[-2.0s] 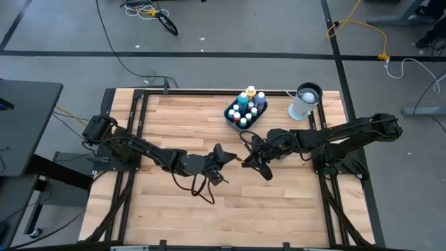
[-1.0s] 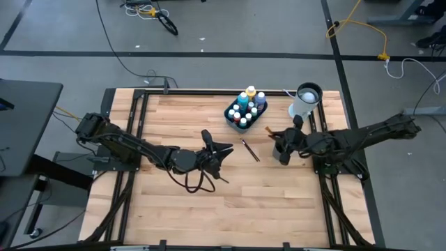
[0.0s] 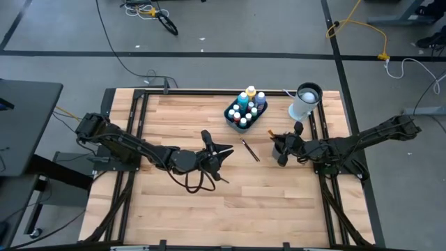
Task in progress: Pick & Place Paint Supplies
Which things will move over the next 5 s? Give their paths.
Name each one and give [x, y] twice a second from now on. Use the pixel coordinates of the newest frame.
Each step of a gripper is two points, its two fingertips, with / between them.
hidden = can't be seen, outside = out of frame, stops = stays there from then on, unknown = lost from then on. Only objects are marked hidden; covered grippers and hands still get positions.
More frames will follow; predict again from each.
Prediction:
thin black paintbrush: [214, 174] [214, 174] [214, 174] [214, 174] [214, 174] [214, 174] [215, 175] [223, 180] [231, 185] [238, 187] [242, 181]
robot's left gripper: [233, 145]/[234, 150] [231, 145]/[232, 149] [216, 142]/[218, 147] [207, 156]/[207, 160] [197, 161]/[197, 165] [200, 162]/[200, 167] [199, 162]/[199, 169] [198, 166]/[198, 167] [212, 167]/[212, 168] [226, 170]/[226, 170] [233, 166]/[233, 166]
robot's right gripper: [270, 137]/[271, 135] [268, 136]/[272, 129] [269, 142]/[270, 134] [255, 149]/[255, 140] [242, 155]/[243, 147] [240, 156]/[240, 147] [240, 156]/[240, 148] [240, 156]/[240, 148] [239, 158]/[239, 149] [237, 165]/[236, 160] [240, 170]/[238, 166]

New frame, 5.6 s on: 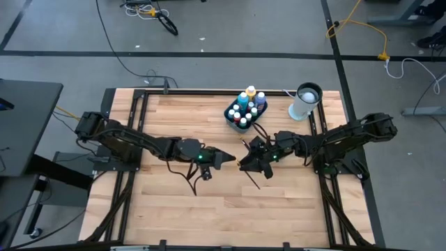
thin black paintbrush: [248, 175] [248, 171] [248, 168] [248, 168] [251, 165] [269, 150] [278, 136] [279, 138] [279, 140] [281, 144] [282, 144]
robot's left gripper: [235, 158]/[235, 158] [237, 153]/[237, 153] [239, 156]/[238, 156] [239, 157]/[238, 159] [237, 157]/[237, 161] [230, 151]/[230, 155] [230, 149]/[230, 152] [230, 148]/[230, 151] [230, 144]/[231, 147] stops
robot's right gripper: [240, 170]/[238, 165] [238, 165]/[238, 163] [238, 163]/[238, 163] [238, 164]/[238, 163] [241, 165]/[241, 165] [258, 147]/[258, 147] [272, 126]/[272, 125] [272, 126]/[272, 125] [272, 132]/[272, 131] [271, 133]/[273, 129] [270, 133]/[273, 127]

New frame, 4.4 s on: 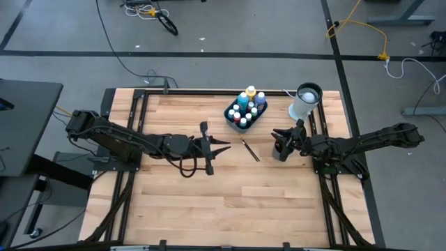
robot's left gripper: [230, 143]/[231, 146] [230, 144]/[231, 147] [230, 144]/[231, 147] [238, 147]/[238, 151] [247, 148]/[246, 155] [251, 144]/[250, 151] [252, 146]/[251, 153] [256, 151]/[253, 157] [254, 148]/[251, 156] [251, 152]/[248, 159] [247, 155]/[243, 162]
robot's right gripper: [271, 133]/[273, 130] [271, 133]/[273, 127] [270, 130]/[272, 123] [266, 133]/[270, 122] [266, 133]/[270, 122] [266, 133]/[270, 122] [266, 133]/[270, 122] [265, 136]/[269, 124] [265, 138]/[268, 127] stops

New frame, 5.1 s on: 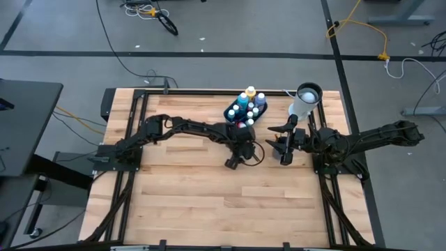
robot's left gripper: [248, 156]/[244, 163] [244, 155]/[241, 162] [236, 145]/[233, 154] [224, 138]/[222, 148] [213, 132]/[213, 142] stops
robot's right gripper: [265, 140]/[267, 128] [263, 151]/[263, 140] [251, 168]/[251, 158] [247, 180]/[248, 170] [244, 166]/[247, 157] [244, 160]/[247, 152] [245, 157]/[248, 149] [255, 157]/[257, 149] [252, 159]/[254, 150] [268, 160]/[269, 151] [283, 160]/[285, 151]

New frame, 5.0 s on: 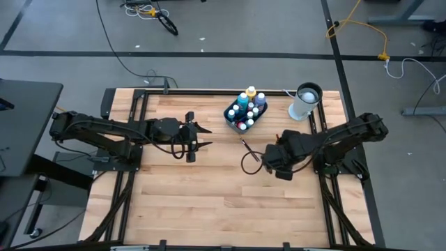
orange-bristled paintbrush: [279, 145] [279, 145] hidden hidden hidden hidden hidden hidden hidden [226, 137] [226, 137]
gray cup: hidden hidden hidden [266, 158] [240, 156] [232, 150] [228, 143] stops
robot's left gripper: [212, 132]/[212, 142] [212, 132]/[212, 142] [212, 132]/[212, 142] [211, 132]/[211, 142] [200, 129]/[201, 140] stops
robot's right gripper: [283, 160]/[285, 151] [280, 158]/[281, 149] [281, 155]/[282, 155] [274, 164]/[274, 164] [247, 166]/[247, 166] [235, 151]/[235, 151] [235, 148]/[235, 147] [234, 148]/[232, 143] [235, 150]/[234, 144] [252, 151]/[253, 145] [256, 153]/[258, 148]

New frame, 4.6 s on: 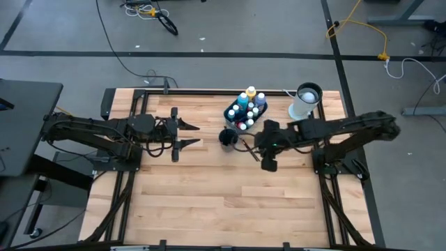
black paintbrush with silver ferrule: [250, 151] [250, 151] [250, 151] [250, 151] [251, 151] [252, 151] [253, 151] [254, 151] [255, 151] [254, 155] [250, 162]
robot's right gripper: [255, 152]/[255, 146] [255, 153]/[257, 147] [255, 153]/[257, 148] [252, 155]/[254, 150] [253, 154]/[254, 149] [252, 154]/[253, 149] [253, 153]/[254, 149] [254, 154]/[256, 150] [254, 155]/[256, 151] [256, 157]/[256, 157] [258, 172]/[258, 172]

